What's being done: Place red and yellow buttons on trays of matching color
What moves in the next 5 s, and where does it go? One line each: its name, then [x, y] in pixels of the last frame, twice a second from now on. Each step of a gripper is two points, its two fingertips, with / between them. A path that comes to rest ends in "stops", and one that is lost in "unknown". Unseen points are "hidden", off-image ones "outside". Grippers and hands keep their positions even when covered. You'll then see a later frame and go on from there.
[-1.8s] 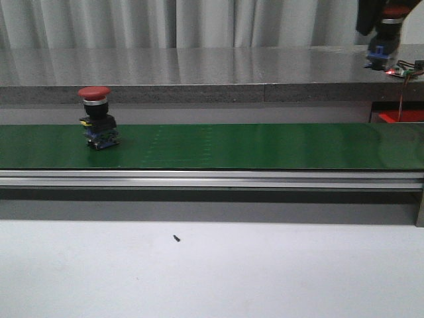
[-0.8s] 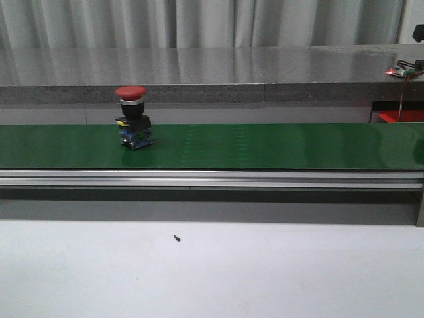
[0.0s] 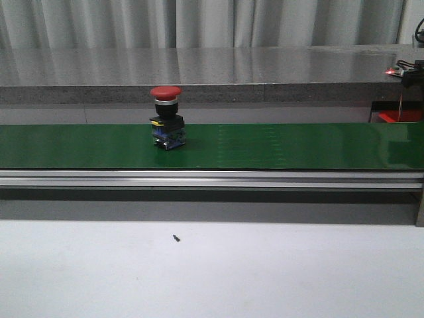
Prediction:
red push button with yellow tab: [168, 118] [186, 118] [208, 118] [229, 118] [251, 117] [272, 118] [292, 118] [301, 118] hidden hidden hidden
robot's right gripper: [416, 119]/outside [418, 98]/outside outside outside outside/[326, 4] [252, 56]/[294, 60] [266, 107]/[306, 103] [280, 131]/[302, 126] [318, 60]/[341, 56] outside outside

